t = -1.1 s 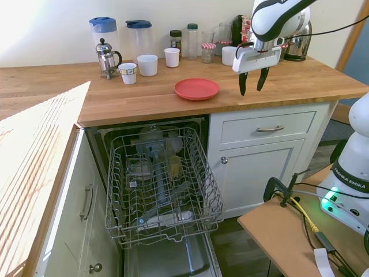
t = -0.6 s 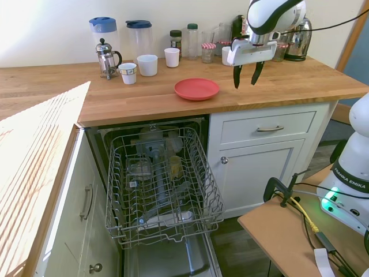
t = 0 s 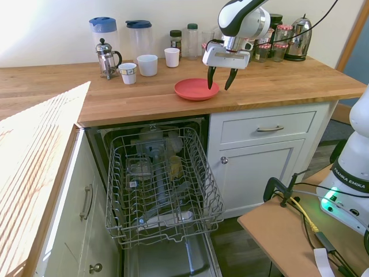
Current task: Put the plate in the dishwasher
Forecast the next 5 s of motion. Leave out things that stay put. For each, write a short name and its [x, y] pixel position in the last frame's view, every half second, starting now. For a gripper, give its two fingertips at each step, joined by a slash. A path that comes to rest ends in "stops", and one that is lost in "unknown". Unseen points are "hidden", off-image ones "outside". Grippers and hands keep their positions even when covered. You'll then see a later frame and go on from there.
red plate: [197, 89] [197, 89] [195, 88] [191, 85] [188, 82] [173, 72] [150, 95] hidden hidden [152, 186] [153, 189]
gripper: [228, 87]/[212, 86] [222, 89]/[206, 87] [217, 89]/[204, 86] [213, 89]/[206, 87] [207, 83]/[206, 83] [194, 53]/[194, 53] [154, 64]/[154, 64] [143, 120]/[143, 120] [131, 155]/[131, 155] [129, 172]/[129, 172] [137, 170]/[137, 171]

